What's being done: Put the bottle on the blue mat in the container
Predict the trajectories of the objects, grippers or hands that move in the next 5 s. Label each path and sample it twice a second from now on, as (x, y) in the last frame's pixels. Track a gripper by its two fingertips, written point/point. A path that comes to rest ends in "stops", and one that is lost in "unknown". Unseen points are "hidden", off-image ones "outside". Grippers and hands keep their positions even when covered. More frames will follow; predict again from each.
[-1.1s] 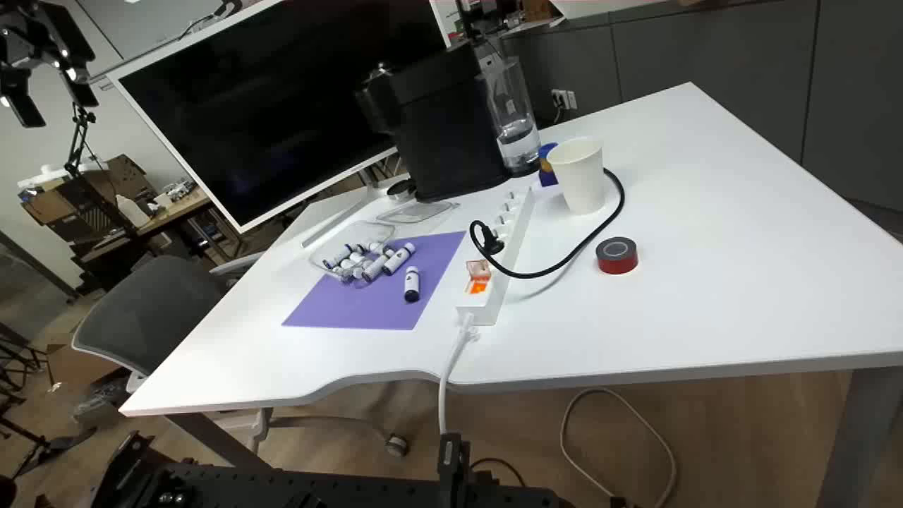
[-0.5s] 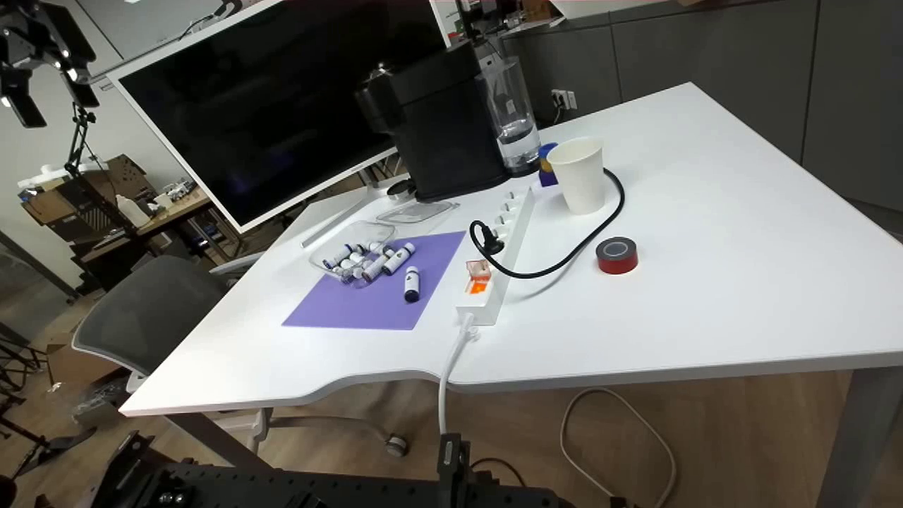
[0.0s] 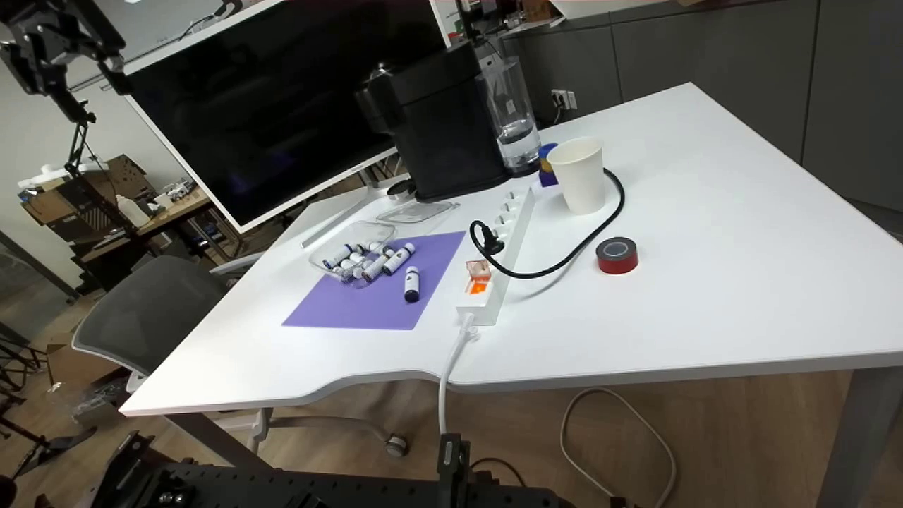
small white bottle with dark cap: (412, 284) (412, 284) (412, 284) (412, 284) (412, 284) (412, 284) (412, 284) (412, 284) (413, 283) (417, 282) (409, 246)
gripper: (131, 92)/(87, 117) (235, 99)/(194, 127) (298, 143)/(246, 159) (312, 141)/(262, 163) (360, 184)/(314, 207) (418, 227)/(374, 244) (425, 245)/(381, 260) (426, 263)/(382, 279) (433, 272)/(396, 285) (430, 279)/(415, 285) (420, 245)/(407, 250)

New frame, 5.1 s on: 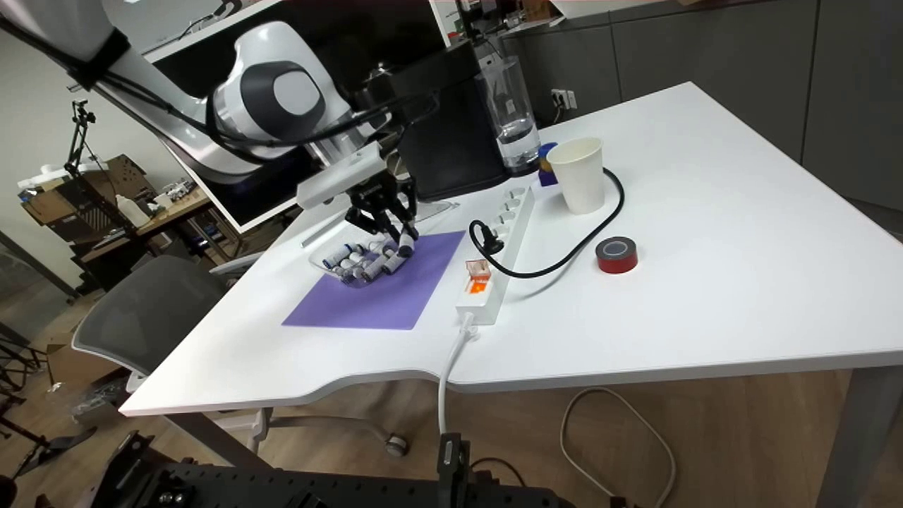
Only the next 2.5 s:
small white bottle with dark cap: (408, 241) (372, 222) (351, 219) (354, 240) (361, 254) (360, 260)
gripper: (416, 237)/(404, 242) (376, 205)/(364, 212) (359, 220)/(348, 227) (364, 246)/(354, 254) (368, 244)/(353, 256) (368, 225)/(335, 247)

